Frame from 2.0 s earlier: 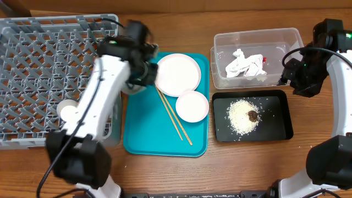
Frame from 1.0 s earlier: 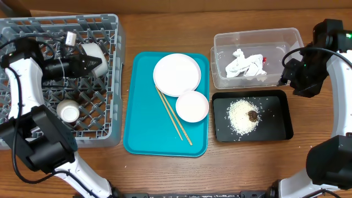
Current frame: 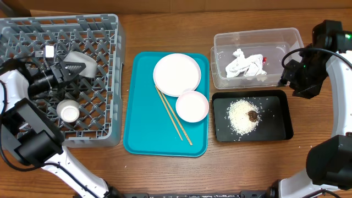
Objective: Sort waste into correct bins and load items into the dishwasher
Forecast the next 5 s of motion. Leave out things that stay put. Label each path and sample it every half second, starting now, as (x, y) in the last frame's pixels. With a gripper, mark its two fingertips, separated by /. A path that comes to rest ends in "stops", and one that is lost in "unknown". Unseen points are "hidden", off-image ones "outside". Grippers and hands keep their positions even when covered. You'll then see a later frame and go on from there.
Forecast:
grey bowl: (81, 64) (82, 67) (82, 71) (81, 71) (81, 71) (81, 71) (81, 71) hidden (81, 71) stops
pink bowl: (192, 106) (192, 106) (192, 106) (192, 106) (192, 106) (188, 104) (186, 99) (150, 62) (105, 23) (96, 21) (95, 30)
white plate: (177, 75) (177, 75) (177, 75) (177, 75) (177, 75) (173, 73) (167, 74) stops
robot's left gripper: (83, 70)/(85, 65) (72, 75)/(76, 66) (89, 57)/(106, 56) (164, 69)/(185, 83) (192, 105)/(205, 118) (191, 117)/(196, 122) (193, 112)/(194, 112) (169, 64)/(169, 64) (112, 27)/(112, 27) (104, 25)/(104, 25) (98, 33)/(99, 33)
robot's right gripper: (278, 87)/(292, 94) (278, 87)/(292, 95) (280, 93)/(296, 100) (291, 93)/(309, 103) stops

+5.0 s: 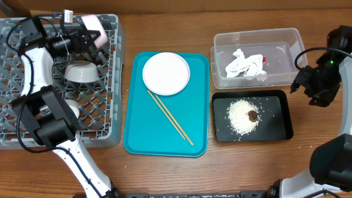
pink bowl: (95, 30) (101, 22) (100, 22) (101, 23) hidden hidden (99, 22) (98, 21) (97, 20) (94, 19) (90, 18)
robot's left gripper: (98, 33)/(99, 33) (88, 35)/(89, 35) (89, 38)/(90, 37) (91, 28)/(100, 25) (101, 20)/(124, 22) (99, 27)/(121, 30) (104, 32)/(120, 34) (108, 32)/(117, 33) (111, 34)/(116, 35) (104, 30)/(113, 32) (99, 27)/(105, 28)

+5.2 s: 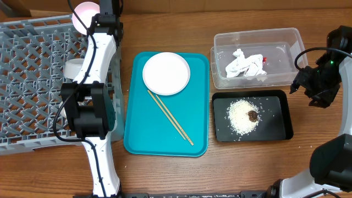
pink bowl: (88, 18) (85, 23) hidden hidden hidden (81, 40) (81, 42) (80, 43) (79, 43) (77, 44) (75, 45)
robot's left gripper: (101, 28)/(104, 29) (102, 30)/(102, 30) (115, 28)/(115, 28) (108, 28)/(108, 28) (91, 31)/(91, 31) (76, 43)/(76, 41) (67, 52)/(67, 42) (95, 59)/(115, 48) (104, 86)/(130, 79) (109, 98)/(121, 95) (116, 104)/(118, 104)

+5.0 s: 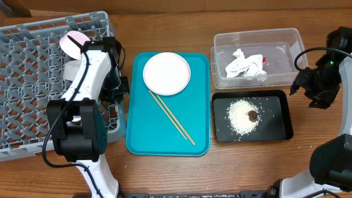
grey bowl: (79, 70) (79, 72) (78, 71) (77, 69) hidden (77, 69) (78, 71) (79, 74) (81, 76) (81, 78) (82, 79)
pink bowl: (75, 45) (76, 46) (75, 46) (73, 44) hidden hidden hidden hidden (93, 51) hidden hidden
grey dish rack: (56, 85) (55, 86) (55, 85) (54, 84) (54, 84) (54, 84) (55, 82) (57, 81) (59, 79) stops
white cup: (72, 111) (71, 113) hidden hidden hidden (70, 110) (66, 111) (62, 112) (57, 112) stops
robot's left gripper: (116, 104)/(118, 104) (110, 109)/(116, 108) (107, 108)/(114, 107) (103, 84)/(106, 83) (96, 50)/(99, 49) (91, 43)/(95, 41) (104, 43)/(107, 42) (119, 43)/(121, 42) (132, 41)/(133, 41) (144, 29)/(148, 28) (136, 40)/(137, 40)

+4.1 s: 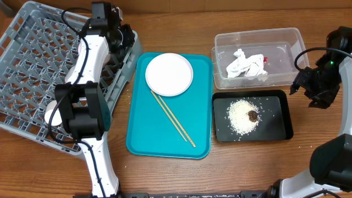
pink bowl: (93, 51) hidden hidden hidden hidden (96, 51) (91, 49) (87, 48) (87, 48) hidden (87, 48)
grey dish rack: (59, 79) (59, 79) (59, 79) (59, 79) (59, 79) (59, 79) (61, 82) (62, 85) stops
white cup: (56, 113) (56, 113) (56, 113) (56, 113) hidden hidden hidden (73, 115) stops
robot's left gripper: (131, 38)/(134, 37) (149, 29)/(152, 28) (126, 50)/(127, 50) (103, 86)/(108, 85) (99, 104)/(101, 104) (98, 114)/(98, 114) (112, 103)/(112, 103) (117, 101)/(117, 101) (115, 86)/(115, 86) (116, 78)/(118, 78) (156, 79)/(169, 80)

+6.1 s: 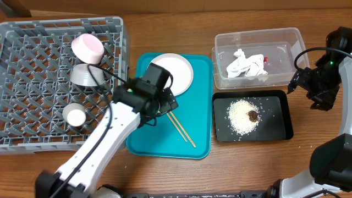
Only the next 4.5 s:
wooden chopstick: (169, 116) (164, 119) (160, 122) (156, 123) (155, 124) (155, 124) (156, 123) (154, 120) (139, 110) (118, 92)
robot's left gripper: (145, 117)/(169, 103) (146, 123)/(169, 113) (145, 124)/(164, 118) (152, 122)/(156, 121) (146, 124)/(156, 122) (151, 121)/(160, 120) (153, 122)/(159, 121) (154, 122)/(154, 122) (141, 94)/(141, 94) (108, 77)/(109, 77)

